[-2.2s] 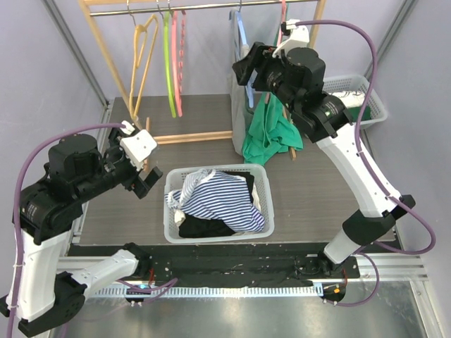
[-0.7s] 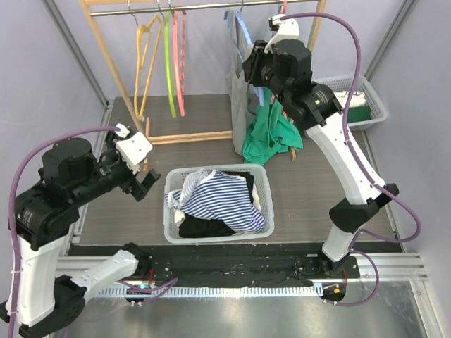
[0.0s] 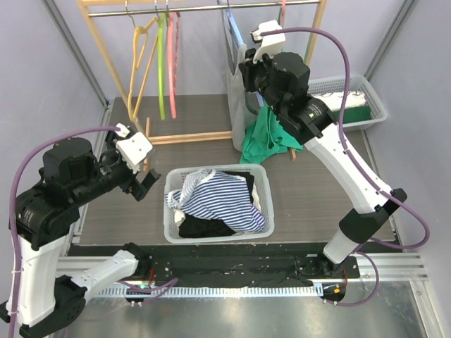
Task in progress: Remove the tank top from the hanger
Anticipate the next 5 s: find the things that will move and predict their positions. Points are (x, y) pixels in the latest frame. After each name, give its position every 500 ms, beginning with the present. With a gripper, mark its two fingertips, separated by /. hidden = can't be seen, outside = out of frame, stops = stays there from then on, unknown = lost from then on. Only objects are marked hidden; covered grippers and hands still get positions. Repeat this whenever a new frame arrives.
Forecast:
gray tank top: (239, 95) (240, 95) (242, 94) (244, 90) (256, 84) (277, 81) (305, 100) (260, 103) (242, 139) (230, 171) (225, 179)
light blue hanger: (242, 51) (246, 63) (254, 69) (283, 51) (316, 42) (349, 40) (363, 45) (315, 45) (266, 97) (231, 149) (228, 169)
green tank top: (272, 109) (273, 109) (274, 109) (274, 108) (275, 106) (276, 104) stops
robot's left gripper: (140, 147)/(162, 174) (140, 148)/(162, 175) (140, 146)/(162, 173) (141, 146)/(163, 173) (142, 144)/(164, 171) (144, 143)/(165, 169) (144, 143)/(166, 169) (143, 143)/(165, 169) (143, 144)/(165, 173) (145, 157)/(163, 192) (166, 160)/(176, 195)
robot's right gripper: (242, 64)/(246, 63) (245, 72)/(248, 70) (259, 94)/(263, 93) (283, 83)/(286, 81) (320, 70)/(323, 67) (361, 74)/(364, 70) (362, 77)/(364, 72) (328, 61)/(330, 56) (291, 106)/(293, 103) (262, 165)/(264, 163) (260, 193)/(260, 190)

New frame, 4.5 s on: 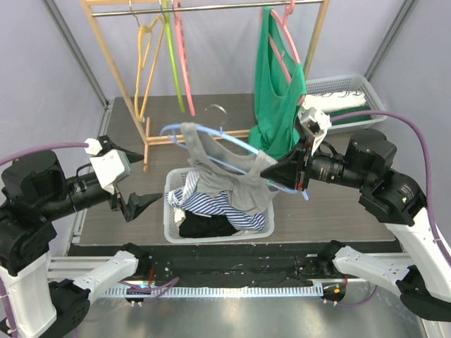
gray tank top: (230, 173) (225, 179) (221, 183) (219, 183) (217, 184) (214, 184) (214, 180) (214, 179) (216, 177) (224, 170) (225, 172)
light blue hanger: (231, 154) (228, 170) (222, 181) (216, 181) (207, 177) (197, 172) (195, 164) (195, 163) (194, 165) (191, 166) (187, 166)
robot's left gripper: (146, 157)/(164, 192) (169, 163)/(177, 198) (175, 167)/(179, 203) (181, 169)/(184, 196) (178, 176)/(179, 180) (171, 163)/(173, 167) (169, 156)/(171, 160) (169, 158)/(172, 162) (169, 160)/(171, 163) (167, 161)/(169, 165) (162, 163)/(164, 167)
robot's right gripper: (262, 172)/(263, 169) (259, 192)/(259, 189) (253, 194)/(253, 191) (247, 190)/(247, 187) (248, 184)/(248, 181) (251, 157)/(267, 137) (246, 161)/(258, 148) (232, 155)/(240, 147) (237, 148)/(237, 148) (282, 121)/(282, 121) (292, 132)/(292, 132)

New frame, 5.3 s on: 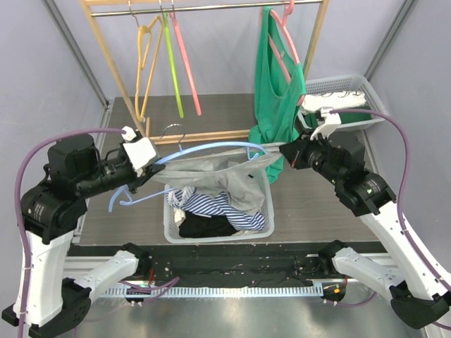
gray tank top: (223, 175) (219, 180) (215, 189) (215, 190) (215, 190) (214, 188) (215, 186) (217, 184) (217, 184) (216, 181) (214, 177)
light blue hanger: (187, 165) (189, 161) (200, 165) (206, 173) (210, 169) (216, 168) (222, 166) (225, 163) (225, 162) (227, 163) (233, 164)
robot's left gripper: (162, 161)/(165, 165) (164, 155)/(166, 159) (179, 159)/(180, 163) (187, 159)/(187, 164) (194, 151)/(194, 156) (194, 149)/(194, 154) (191, 127)/(197, 163) (170, 164)/(182, 185) (177, 152)/(190, 168) (187, 154)/(188, 155) (173, 138)/(173, 139)
robot's right gripper: (283, 147)/(283, 147) (275, 166)/(293, 159) (282, 164)/(298, 143) (261, 168)/(267, 145) (255, 168)/(259, 148) (253, 161)/(253, 159) (259, 165)/(260, 162) (262, 164)/(263, 161) (261, 163)/(262, 160) (261, 162)/(262, 159) (264, 164)/(265, 162)

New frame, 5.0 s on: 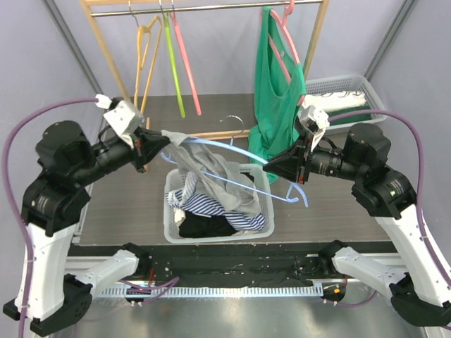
gray tank top: (214, 177) (209, 184) (210, 189) (213, 194) (212, 196) stops
light blue hanger: (233, 164) (263, 168) (285, 141) (276, 97) (255, 71) (244, 61) (234, 62) (228, 56) (223, 50) (217, 47) (209, 48)
robot's left gripper: (170, 137)/(170, 137) (169, 137)/(169, 137) (194, 154)/(194, 154) (204, 180)/(205, 183) (195, 198)/(200, 210) (191, 198)/(199, 222) (186, 162)/(196, 194) (173, 140)/(188, 173) (163, 135)/(181, 168) (159, 134)/(178, 167) (157, 133)/(176, 166)
robot's right gripper: (265, 165)/(266, 163) (305, 179)/(307, 176) (330, 150)/(333, 149) (287, 106)/(290, 105) (270, 73)/(274, 72) (260, 63)/(263, 62) (246, 62)/(249, 61) (241, 55)/(244, 54) (231, 51)/(234, 50) (228, 47)/(231, 46) (223, 51)/(226, 50)

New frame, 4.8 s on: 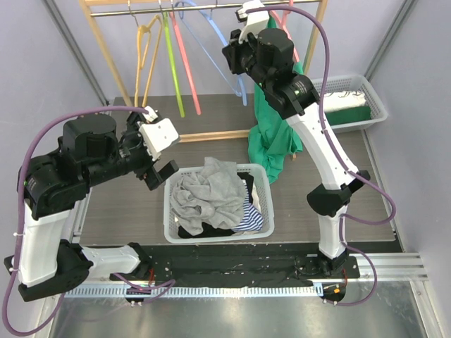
light blue hanger: (214, 47) (202, 49) (207, 52) (212, 54) (210, 56) stops
thick pink hanger: (285, 48) (281, 48) (284, 48) (287, 48) (284, 48) (284, 48) (288, 48) (294, 49) (299, 49) (298, 48) (294, 48)
robot's left gripper: (157, 133)/(176, 166) (156, 133)/(176, 165) (155, 133)/(175, 165) (155, 132)/(176, 163) (155, 128)/(176, 159) stops
robot's right gripper: (226, 50)/(229, 49) (212, 55)/(215, 53) (205, 60)/(221, 53) (273, 40)/(301, 33) (287, 53)/(314, 49) (283, 66)/(302, 64) (288, 78)/(301, 77) (296, 55)/(310, 52) (297, 48)/(311, 45) (300, 72)/(334, 71) (292, 85)/(314, 82)

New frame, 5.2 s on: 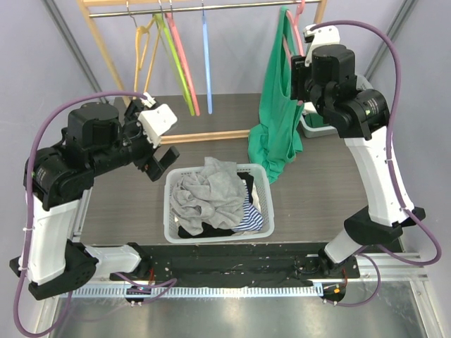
green tank top: (278, 105) (278, 104) (277, 102) (278, 102) (288, 119) (299, 109) (275, 95) (254, 105) (232, 115) (221, 157) (216, 180)
thick pink hanger: (293, 48) (290, 48) (288, 48) (289, 49) (302, 84) (338, 49) (314, 21) (283, 23) (251, 24) (213, 95) (211, 138)
robot's left gripper: (154, 129)/(176, 158) (149, 130)/(172, 160) (147, 130)/(170, 159) (146, 131)/(169, 159) (149, 132)/(171, 161) (149, 132)/(171, 161) (146, 132)/(169, 161) (141, 134)/(165, 163) (136, 136)/(161, 165) (127, 146)/(151, 177) (119, 139)/(146, 172)
robot's right gripper: (295, 83)/(314, 81) (298, 84)/(301, 84) (301, 84)/(304, 83) (301, 87)/(304, 87) (329, 137)/(332, 136) (362, 112)/(364, 109) (358, 60)/(361, 56) (387, 20)/(390, 15) (308, 52)/(310, 48) (277, 121)/(278, 118) (263, 147)/(263, 144)

